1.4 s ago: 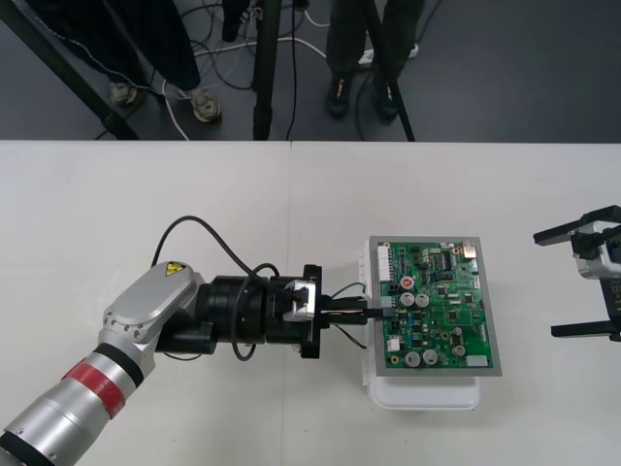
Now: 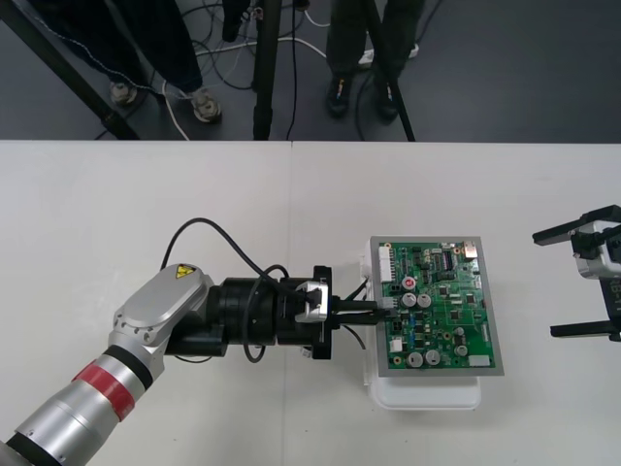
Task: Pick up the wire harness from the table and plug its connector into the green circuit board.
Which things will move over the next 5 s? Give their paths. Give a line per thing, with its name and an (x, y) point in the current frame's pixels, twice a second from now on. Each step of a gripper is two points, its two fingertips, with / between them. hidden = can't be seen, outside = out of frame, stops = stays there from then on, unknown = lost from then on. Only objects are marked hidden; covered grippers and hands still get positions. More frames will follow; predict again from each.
robot's left gripper: (371, 324)/(371, 318) (371, 324)/(371, 318) (376, 337)/(376, 308) (373, 341)/(372, 298) (337, 328)/(337, 286) (280, 301)/(280, 259) (216, 267)/(221, 223) (179, 231)/(188, 179) (155, 211)/(165, 158) (149, 211)/(159, 158) (149, 212)/(160, 158)
robot's right gripper: (551, 321)/(536, 242) (553, 319)/(538, 240) (553, 319)/(538, 240) (553, 319)/(538, 240) (553, 319)/(538, 240) (552, 319)/(538, 240) (545, 330)/(526, 247) (538, 343)/(512, 253) (521, 307)/(505, 214) (534, 282)/(521, 189) (539, 275)/(526, 184)

